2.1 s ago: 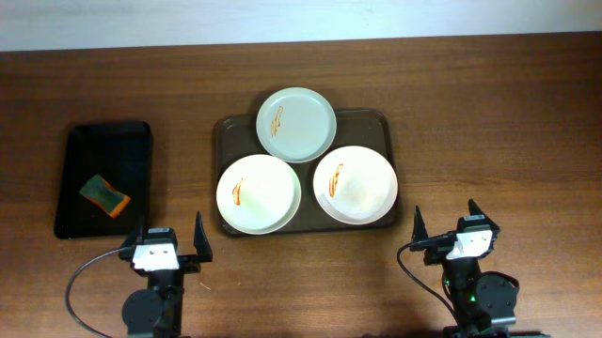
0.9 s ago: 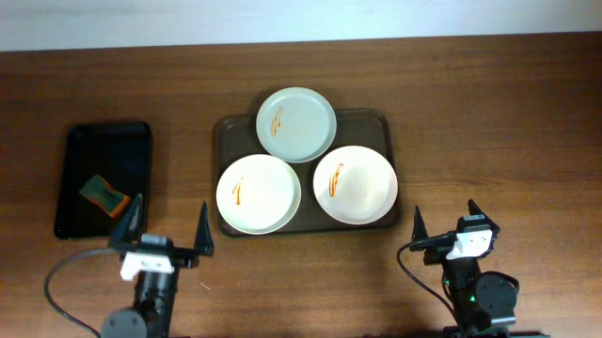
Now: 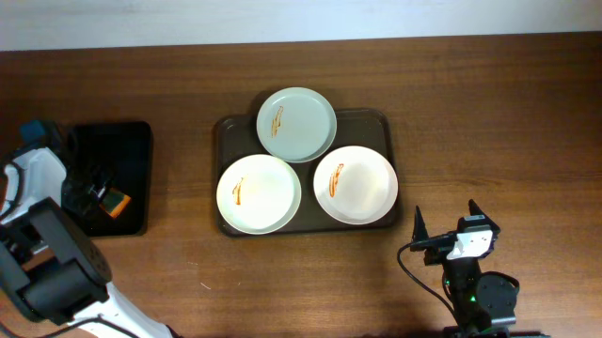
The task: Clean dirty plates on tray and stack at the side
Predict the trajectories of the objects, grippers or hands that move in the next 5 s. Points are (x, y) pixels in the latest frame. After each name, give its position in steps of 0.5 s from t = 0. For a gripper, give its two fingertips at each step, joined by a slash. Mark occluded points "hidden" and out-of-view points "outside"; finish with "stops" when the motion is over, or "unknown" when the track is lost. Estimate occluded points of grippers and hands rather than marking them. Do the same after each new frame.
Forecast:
green and orange sponge: (104, 195) (104, 197) (100, 196) (103, 187) (111, 161) (160, 127) (242, 179) (264, 192) stops
robot's left gripper: (97, 205)/(112, 183) (98, 207)/(122, 177) (83, 189)/(85, 187) (104, 195)/(104, 194) (108, 174)/(108, 174) (134, 121)/(134, 121) (264, 186)/(281, 186) (148, 170)/(194, 152) (166, 168)/(205, 156) (166, 168)/(206, 156) (173, 167)/(207, 156)
robot's right gripper: (420, 211)/(471, 206) (420, 211)/(471, 206) (420, 211)/(471, 206) (420, 211)/(471, 206) (420, 211)/(471, 206) (420, 211)/(471, 206) (420, 211)/(471, 206) (403, 220)/(452, 191) (304, 162)/(333, 156) (295, 184)/(308, 181) (299, 194)/(305, 193)

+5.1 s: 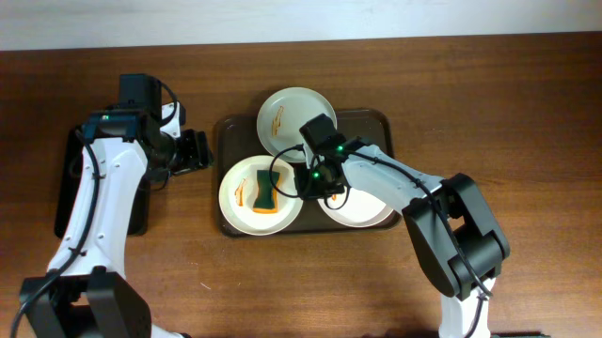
green and orange sponge: (266, 192) (268, 192) (268, 192) (251, 193) (228, 190) (206, 187) (198, 182) (194, 177) stops
cream plate: (261, 195) (262, 195) (262, 195) (262, 195) (260, 196) (257, 197) (305, 166) (365, 126) (407, 106) (419, 116) (431, 126)
pale blue plate: (296, 125) (297, 124) (297, 124) (297, 124) (295, 125) (293, 126) (293, 127) (293, 127) (289, 129) (280, 135) (271, 141)
robot's left gripper: (178, 166)/(211, 156) (243, 178)/(268, 176) (257, 188)/(275, 185) (257, 190)/(257, 190) (251, 171)/(251, 171) (213, 194)/(213, 194) (185, 164)/(185, 164) stops
robot's right gripper: (299, 195)/(305, 194) (301, 194)/(301, 194) (301, 194)/(301, 194) (301, 194)/(301, 194) (301, 194)/(301, 194) (295, 198)/(296, 198) (314, 126)/(314, 126) (321, 127)/(322, 127) (472, 128)/(477, 130) (310, 116)/(342, 119) (322, 137)/(322, 137)

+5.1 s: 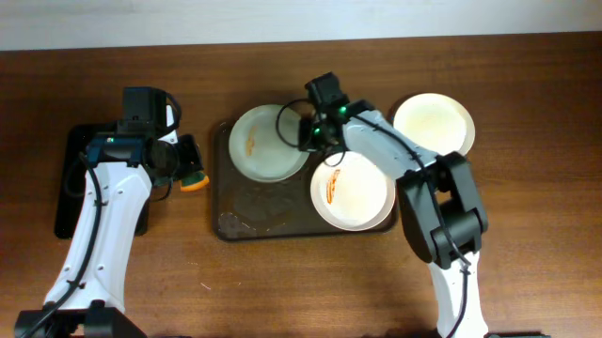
green and orange sponge: (192, 175) (245, 172) (226, 177) (213, 172) (201, 164) (193, 160) (199, 161) (205, 160) stops
pale blue plate: (269, 143) (257, 172) (251, 175) (252, 177) (254, 177) hidden (406, 103) (434, 127) stops
pinkish white plate: (353, 191) (352, 191) (349, 191) (349, 192) (349, 192) (349, 192) (349, 192) (349, 192) (339, 193) (327, 192) (321, 187)
robot's left gripper: (187, 161)/(187, 161) (245, 162)/(245, 162) (225, 168)/(225, 168) (246, 148)/(246, 148) (187, 138)/(187, 138) (183, 146)/(183, 146) (196, 149)/(196, 149) stops
robot's right gripper: (308, 145)/(308, 145) (296, 173)/(296, 173) (295, 173)/(296, 173) (295, 175)/(295, 175) (296, 170)/(296, 170) (343, 83)/(343, 83) (482, 111)/(482, 111) (373, 159)/(398, 161) (365, 172)/(383, 164) (340, 178)/(360, 180) (342, 205)/(363, 205)

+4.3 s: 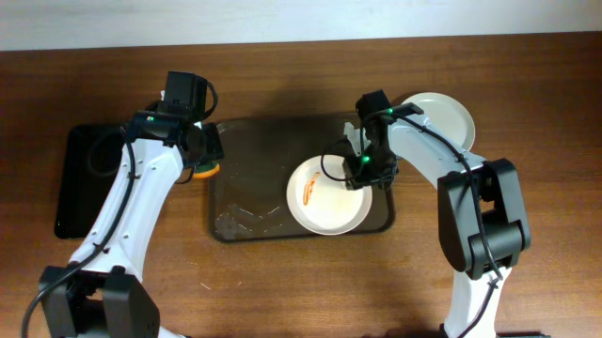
green and orange sponge: (205, 160) (206, 160) (208, 161) (217, 163) (260, 173) (272, 172) (266, 162) (240, 167) (187, 171) (240, 169) (235, 156)
pinkish white plate: (329, 194) (324, 189) (318, 184) (309, 180) (287, 176) (281, 174) (276, 177) (280, 170) (294, 153) (295, 171) (288, 176)
robot's left gripper: (199, 149)/(199, 149) (199, 149)/(199, 149) (200, 150)/(200, 150) (207, 147)/(207, 147) (268, 159)/(268, 159) (242, 171)/(242, 171) (278, 160)/(278, 160) (176, 134)/(176, 134) (156, 155)/(156, 155) (244, 158)/(244, 158) (248, 164)/(248, 164)
robot's right gripper: (349, 190)/(365, 185) (335, 198)/(358, 199) (346, 195)/(347, 195) (348, 180)/(348, 180) (321, 176)/(321, 176) (317, 179)/(317, 179) (318, 181)/(318, 181) (335, 183)/(336, 183) (341, 128)/(341, 128) (332, 174)/(332, 174) (323, 175)/(324, 175)

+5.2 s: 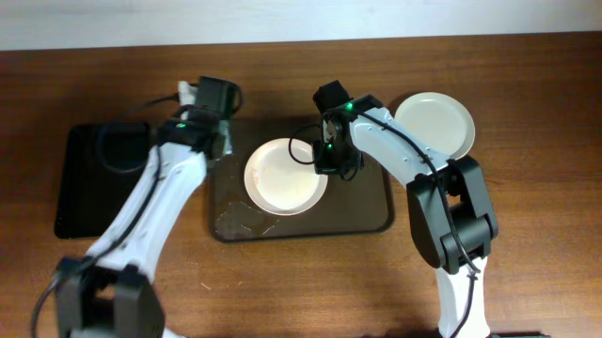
green and orange sponge: (212, 147) (141, 177) (141, 177) (141, 177) (143, 176) (137, 176) (106, 181) (87, 195) stops
pinkish white plate: (286, 177) (287, 176) (287, 176) (291, 130) (375, 120) (441, 115) (435, 127) stops
robot's left gripper: (197, 135)/(197, 135) (130, 164)/(130, 164) (130, 164)/(130, 164) (130, 164)/(130, 164) (133, 166)/(133, 166) (132, 163)/(132, 163) (90, 180)/(99, 172) (77, 163)/(114, 127) stops
robot's right gripper: (328, 174)/(328, 174) (330, 147)/(365, 142) (324, 177)/(334, 178) (321, 125)/(321, 125) (372, 119)/(373, 119) (469, 126)/(489, 140) (300, 172)/(339, 168) (369, 178)/(423, 166) (378, 203)/(430, 193) (416, 211)/(461, 204) (418, 211)/(467, 205)

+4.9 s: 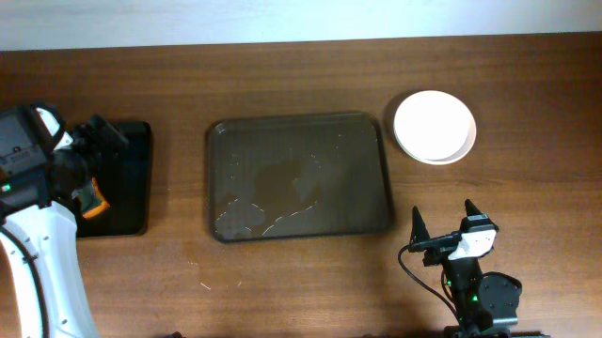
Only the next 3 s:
robot's left gripper: (80, 162)/(116, 127) (93, 195)/(129, 158) (141, 204)/(186, 193) (145, 221)/(191, 212) (140, 217)/(193, 213) stops

